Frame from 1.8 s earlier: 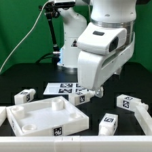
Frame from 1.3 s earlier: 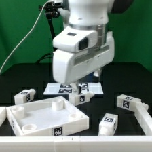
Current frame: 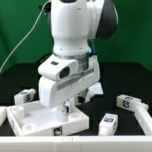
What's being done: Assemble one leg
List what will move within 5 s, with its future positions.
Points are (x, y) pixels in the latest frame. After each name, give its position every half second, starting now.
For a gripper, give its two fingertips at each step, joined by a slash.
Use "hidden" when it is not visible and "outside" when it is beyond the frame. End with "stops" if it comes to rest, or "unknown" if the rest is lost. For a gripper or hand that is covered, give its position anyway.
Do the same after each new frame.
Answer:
white square tabletop: (46, 118) (50, 117) (54, 116) (60, 118) (64, 121) (71, 123) (83, 123) (95, 123) stops
white table leg with markers: (108, 126) (108, 126) (108, 126) (108, 126) (109, 126) (113, 126) (125, 125) (138, 125) stops
gripper: (65, 113)/(81, 103) (72, 108)/(75, 107) (72, 106)/(74, 105) (71, 103)/(72, 102) (70, 104)/(70, 103) (70, 106)/(70, 105) (80, 106)/(80, 105) (90, 105)/(89, 104) (80, 97)/(80, 91) (58, 91)/(65, 84) (55, 91)/(68, 85)

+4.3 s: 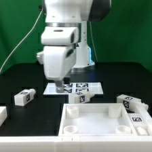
gripper: (62, 92)/(66, 85) (57, 91)/(67, 85) (44, 91)/(65, 88) (44, 92)/(67, 90) (43, 91)/(63, 92) (47, 91)/(62, 93) (54, 91)/(66, 94) (57, 90)/(71, 91) (62, 87)/(75, 88) (64, 90)/(77, 93) (65, 92)/(79, 96)

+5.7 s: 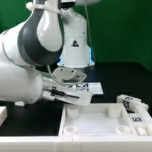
white table leg with markers: (81, 98) (82, 98) (86, 77) (86, 82) (90, 83) (96, 86) (105, 89) (118, 92) (128, 98) (126, 103) (125, 107)
gripper: (74, 96)/(83, 98) (75, 95)/(81, 96) (78, 76)/(85, 76) (77, 83)/(84, 83) (86, 79)/(95, 78) (86, 81)/(97, 80) (98, 79)/(110, 78) (109, 83)/(121, 82) (122, 89)/(135, 87) (117, 93)/(130, 91) (116, 96)/(129, 95)

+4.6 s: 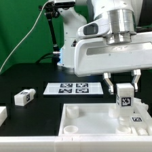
white table leg with markers: (125, 104) (124, 107) (124, 111) (123, 114) (122, 114) (122, 114) (122, 114) (122, 114) (122, 114) (120, 114) (120, 114)
gripper: (117, 93)/(130, 92) (117, 96)/(130, 95) (116, 99)/(129, 98) (115, 105)/(128, 104) (112, 105)/(129, 104) (106, 98)/(136, 95) (107, 98)/(137, 94) (107, 99)/(137, 95) (102, 102)/(133, 99) (111, 102)/(124, 101) (111, 102)/(125, 101)

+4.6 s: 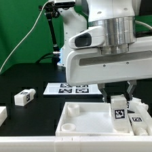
white table leg with markers: (119, 114) (120, 114) (121, 114) (122, 114) (123, 114) (123, 114) (123, 114) (122, 114) (122, 115) (123, 115) (124, 115)
gripper: (111, 102)/(124, 101) (111, 102)/(124, 101) (120, 100)/(130, 102) (116, 99)/(141, 104) (110, 102)/(141, 102) (110, 105)/(139, 101) (113, 105)/(129, 102) (115, 105)/(127, 102) (114, 104)/(128, 104) (119, 103)/(130, 105) (116, 102)/(134, 105)

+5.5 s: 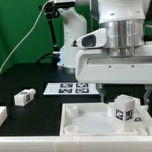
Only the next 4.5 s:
gripper: (109, 103)/(140, 104) (111, 106)/(140, 103) (112, 106)/(135, 102) (118, 105)/(129, 104) (117, 105)/(130, 105) (121, 103)/(132, 106) (121, 102)/(136, 108) (109, 105)/(139, 108) (107, 107)/(138, 106) (108, 109)/(134, 104)

